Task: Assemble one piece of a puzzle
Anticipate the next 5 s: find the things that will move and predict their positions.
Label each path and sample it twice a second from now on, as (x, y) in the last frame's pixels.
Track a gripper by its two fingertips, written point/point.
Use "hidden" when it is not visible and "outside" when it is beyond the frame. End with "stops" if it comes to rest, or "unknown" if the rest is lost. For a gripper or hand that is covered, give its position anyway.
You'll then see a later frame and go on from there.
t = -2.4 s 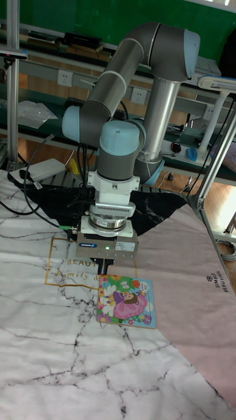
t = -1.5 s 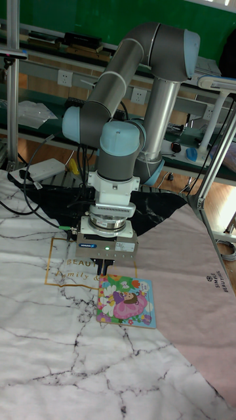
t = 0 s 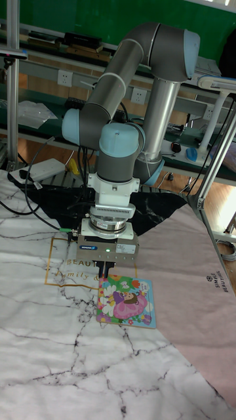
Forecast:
robot gripper: (100, 277)/(106, 278) (101, 277)/(106, 278) (101, 277)/(106, 278) (101, 277)/(106, 277) (100, 277)/(105, 277) (99, 277)/(104, 277) (101, 277)/(106, 278) (104, 278)/(109, 278) (107, 278)/(112, 279) (106, 276)/(112, 277) (106, 274)/(111, 275)

